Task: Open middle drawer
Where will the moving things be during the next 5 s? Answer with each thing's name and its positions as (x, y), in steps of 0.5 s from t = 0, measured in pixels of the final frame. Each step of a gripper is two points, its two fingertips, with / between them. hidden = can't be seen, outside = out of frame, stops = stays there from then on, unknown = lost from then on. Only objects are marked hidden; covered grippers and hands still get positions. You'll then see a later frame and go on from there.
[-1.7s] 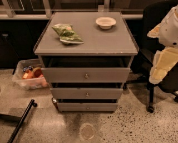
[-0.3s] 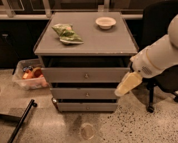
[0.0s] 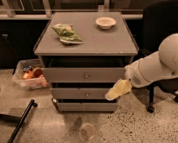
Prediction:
robot gripper: (107, 97)/(125, 68) (100, 100)/(122, 73) (98, 101)/(121, 74) (99, 99)/(119, 79) (102, 95)/(113, 85) (104, 93)/(107, 90) (102, 95)/(105, 93) (101, 96)/(104, 95) (99, 96)/(102, 95) (99, 92)/(102, 91) (97, 89)/(100, 88)

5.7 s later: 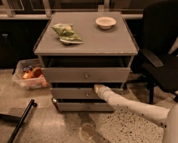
gray drawer with metal knob: (87, 89) (87, 89) (87, 89) (87, 89) (87, 90) (87, 90) (86, 92) (87, 94) (86, 97) (86, 99) (86, 99)
robot gripper: (95, 85)/(98, 85) (93, 84)/(96, 84) (92, 84)/(95, 84) (92, 85)/(95, 84) (92, 85)/(95, 85) (92, 87)/(95, 86) (92, 89)/(95, 88) (94, 93)/(96, 92) (96, 98)/(98, 97) (98, 101)/(100, 99) (99, 101)/(103, 95)

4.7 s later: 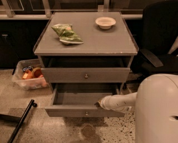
robot gripper: (98, 102)/(101, 99) (99, 101)/(104, 93) (97, 107)/(109, 89) (98, 113)/(108, 94) (98, 116)/(107, 97) (99, 114)/(109, 96) (100, 107)/(110, 94) (100, 100)/(105, 93) (98, 97)/(101, 95) (97, 101)/(99, 98) (96, 104)/(98, 101)

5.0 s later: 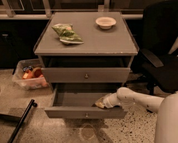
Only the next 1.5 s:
gray drawer with metal knob: (86, 100) (86, 101) (86, 106) (86, 106)
robot gripper: (96, 104)/(98, 101) (96, 107)/(97, 102) (96, 115)/(105, 97) (97, 115)/(106, 96)

